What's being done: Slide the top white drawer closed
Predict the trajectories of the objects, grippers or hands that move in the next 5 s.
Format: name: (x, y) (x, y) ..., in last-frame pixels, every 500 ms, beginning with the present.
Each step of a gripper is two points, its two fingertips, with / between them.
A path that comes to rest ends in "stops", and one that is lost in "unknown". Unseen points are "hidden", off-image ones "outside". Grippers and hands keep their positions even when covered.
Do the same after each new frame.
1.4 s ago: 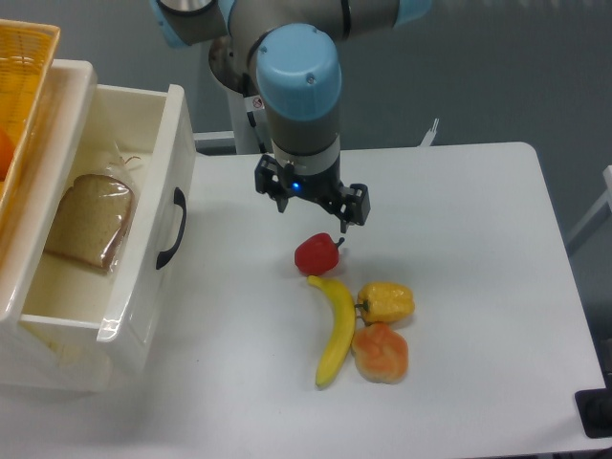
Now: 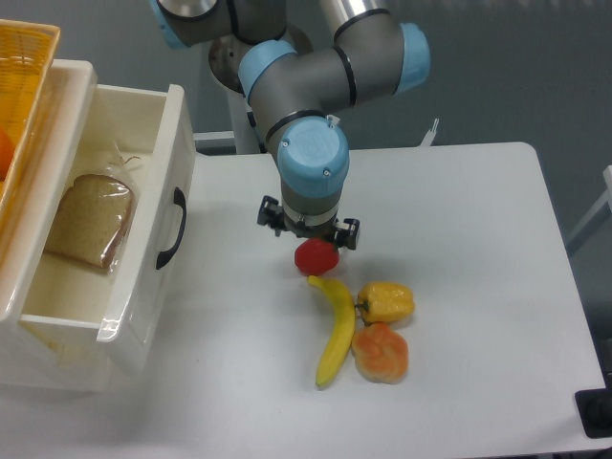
white drawer with black handle: (111, 220) (111, 220) (110, 220) (104, 219) (87, 217) (69, 214) (55, 212) (49, 211) stops
bagged bread slice: (90, 220) (90, 220) (89, 220) (84, 220) (67, 218) (48, 215) hidden hidden hidden hidden hidden
gripper: (335, 244)/(283, 230) (291, 257)/(236, 247) (256, 261)/(202, 250) (252, 262)/(198, 250) (236, 263)/(182, 248) (215, 262)/(162, 245) (202, 260)/(148, 241) (196, 261)/(143, 241) (191, 262)/(137, 241) (194, 262)/(141, 242) (292, 272)/(237, 251)

